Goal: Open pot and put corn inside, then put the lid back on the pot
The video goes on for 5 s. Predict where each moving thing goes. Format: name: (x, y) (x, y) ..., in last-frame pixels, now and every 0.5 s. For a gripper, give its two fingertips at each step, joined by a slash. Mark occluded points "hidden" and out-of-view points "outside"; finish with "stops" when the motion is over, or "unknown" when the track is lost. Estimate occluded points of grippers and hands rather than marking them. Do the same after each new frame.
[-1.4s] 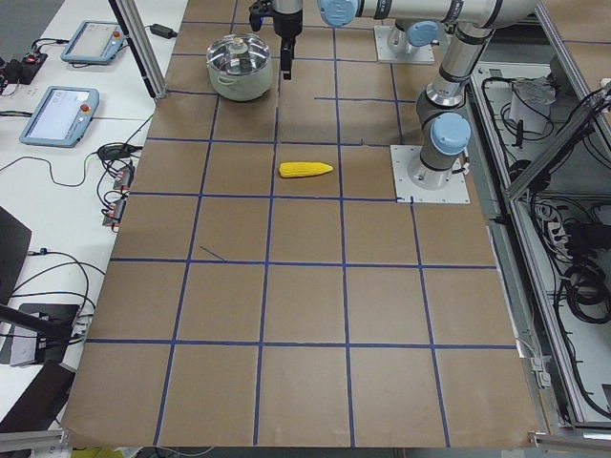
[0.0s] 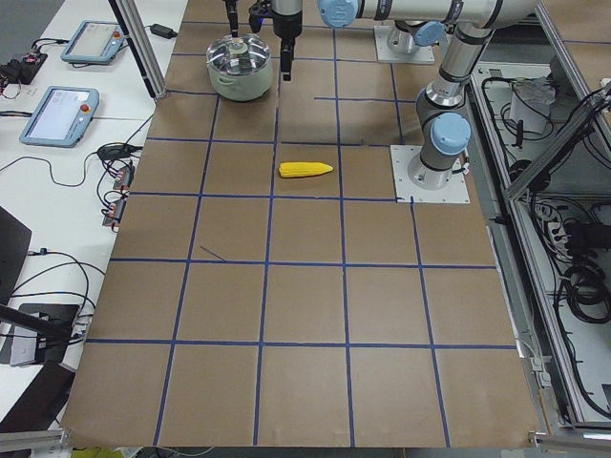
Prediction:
glass pot lid: (239, 53) (239, 53) (239, 53) (239, 53) (238, 53) hidden hidden hidden hidden (299, 0) (297, 0)
robot's left gripper: (287, 81)/(290, 62) (287, 81)/(290, 62) (287, 82)/(290, 62) (288, 82)/(290, 63) (288, 82)/(290, 63) (287, 82)/(290, 63) (288, 82)/(291, 63) (288, 84)/(291, 65) (284, 106)/(287, 87) (293, 125)/(295, 106) (290, 142)/(292, 123)
robot's right gripper: (236, 38)/(234, 24) (236, 47)/(234, 34) (238, 50)/(236, 37) (239, 51)/(237, 38) (238, 50)/(237, 43) (235, 45)/(234, 37) (238, 2)/outside outside outside outside outside

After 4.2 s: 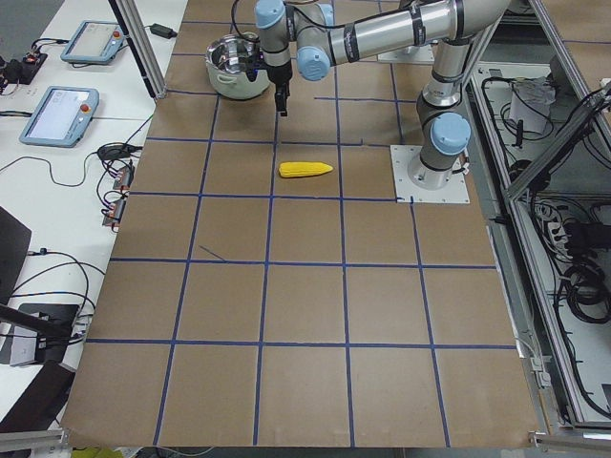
yellow corn cob: (305, 170) (305, 170) (305, 170) (305, 170) (305, 170) (294, 152) (278, 124) (260, 91) (248, 72) (236, 54) (237, 58)
robot's left gripper: (285, 117)/(287, 98) (294, 130)/(296, 111) (288, 154)/(289, 135) (289, 179)/(290, 159) (294, 181)/(293, 162) (293, 176)/(293, 167) (275, 147)/(275, 142) (249, 95)/(249, 90) (236, 64)/(237, 59) (225, 56)/(226, 51) (221, 59)/(224, 46)

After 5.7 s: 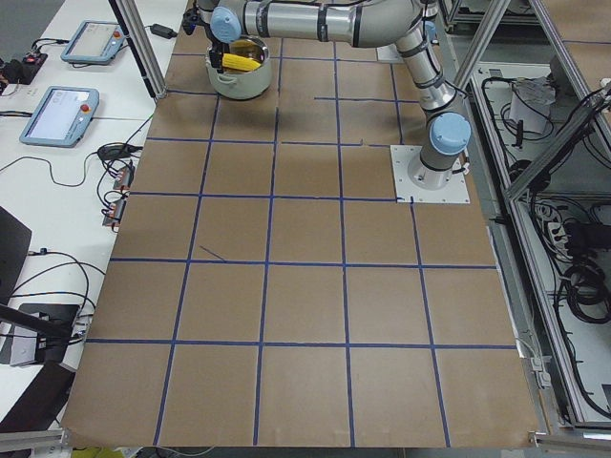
glass pot lid: hidden hidden hidden (251, 35) (239, 48) (235, 52) stops
robot's left gripper: (222, 73)/(228, 55) (251, 92)/(256, 73) (266, 78)/(271, 59) stops
robot's right gripper: outside outside (276, 6)/outside (245, 36)/(244, 28) (234, 48)/(234, 40) (236, 51)/(235, 43) (236, 51)/(236, 43) (237, 51)/(236, 43) (238, 51)/(237, 43) (237, 51)/(237, 43) (232, 39)/(232, 25)

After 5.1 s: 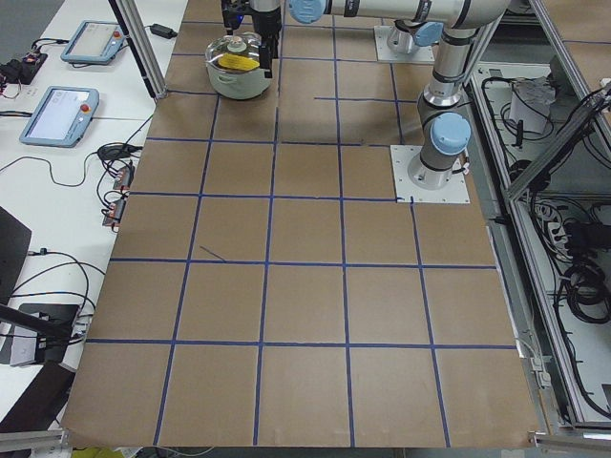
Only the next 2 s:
robot's right gripper: (232, 37)/(232, 22) (239, 9)/outside outside outside outside

